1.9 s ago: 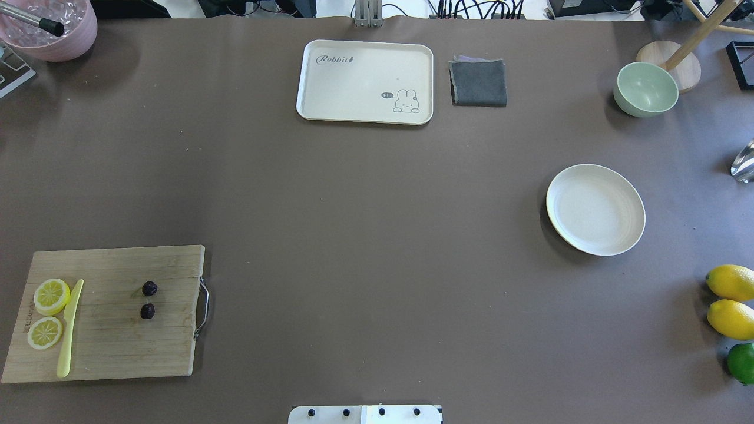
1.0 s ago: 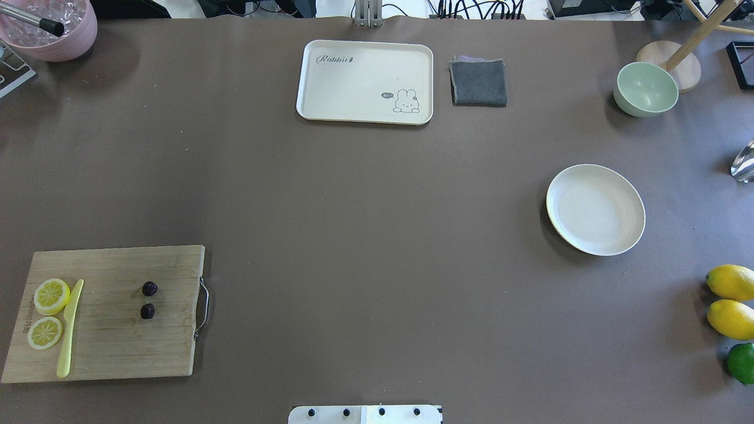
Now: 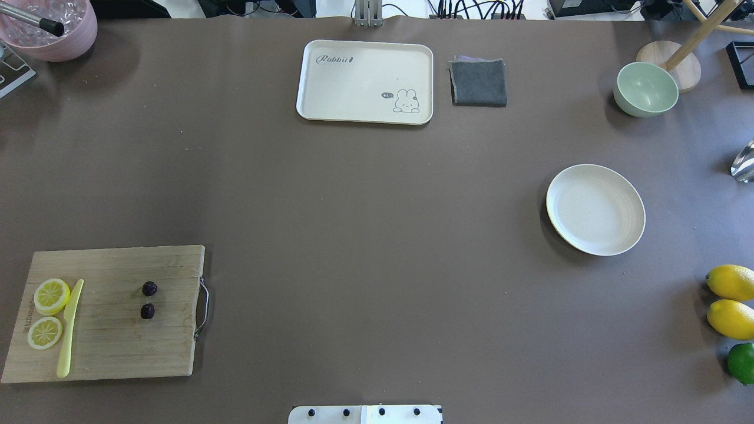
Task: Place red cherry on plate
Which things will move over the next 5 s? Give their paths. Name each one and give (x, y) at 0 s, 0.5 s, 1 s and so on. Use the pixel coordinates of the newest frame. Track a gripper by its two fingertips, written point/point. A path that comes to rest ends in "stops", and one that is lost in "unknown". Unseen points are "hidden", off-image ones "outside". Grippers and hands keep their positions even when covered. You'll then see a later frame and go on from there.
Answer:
robot's right gripper: outside outside outside outside outside (714, 195)/(745, 186) (668, 194)/(696, 186) (645, 189)/(671, 181) (631, 200)/(654, 192) (631, 200)/(653, 192) (633, 200)/(643, 197)

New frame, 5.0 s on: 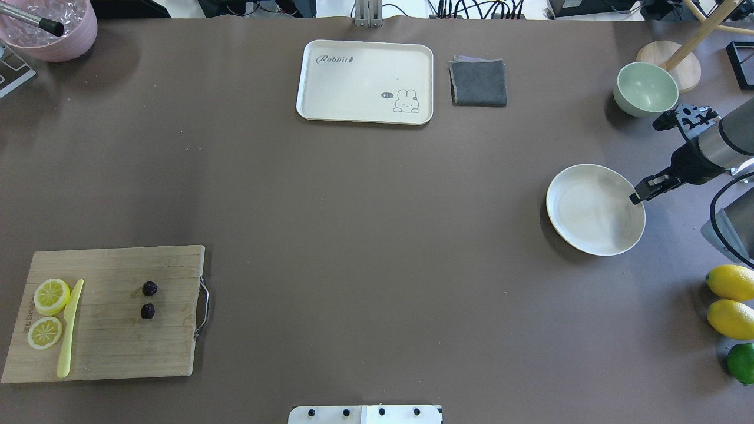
round cream plate: (596, 210) (586, 212) (526, 207) (444, 221) (385, 248) (371, 258) stops
pair of dark red cherries: (147, 299) (147, 299) (147, 299) (147, 299) (147, 299) (147, 299) (147, 299) (147, 299) (181, 296) (221, 291) (329, 276)
robot's left gripper: outside outside outside outside/(31, 198) (71, 243)/(118, 240) (105, 278)/(151, 276) (114, 286)/(155, 285) (124, 286)/(160, 285) (144, 289)/(150, 289) (206, 276)/(212, 276) (318, 260)/(324, 260)
robot's right gripper: (632, 200)/(644, 196) (630, 200)/(631, 199) (579, 197)/(580, 197) (474, 226)/(476, 226) (429, 251)/(431, 251) (417, 254)/(420, 255) (409, 238)/(444, 244) (420, 227)/(460, 235) (421, 226)/(462, 234) (450, 219)/(491, 229) (493, 213)/(533, 221)

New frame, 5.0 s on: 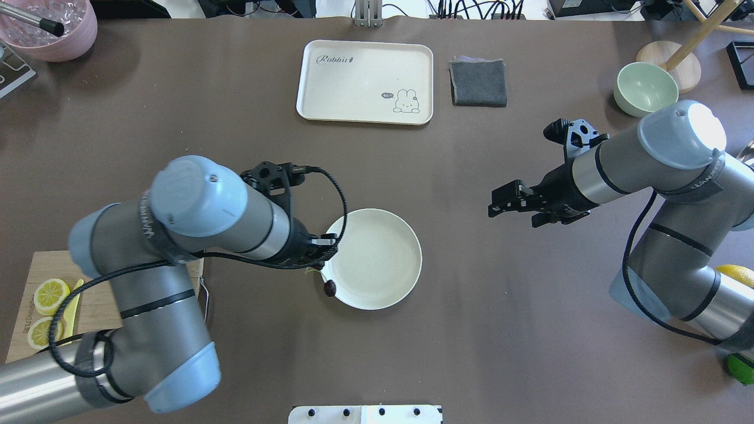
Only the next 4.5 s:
pair of dark red cherries: (326, 277) (366, 270) (367, 261) stops
robot's left gripper: (312, 261)/(318, 260) (358, 256)/(364, 256) (341, 257)/(373, 253) (308, 244)/(355, 239) (183, 186)/(230, 194) (2, 133)/(47, 154) outside outside stops
robot's right gripper: (490, 213)/(530, 222) (508, 214)/(547, 222) (511, 214)/(551, 222) (520, 211)/(560, 219) (620, 192)/(658, 196) (722, 202)/outside (749, 201)/outside outside outside outside

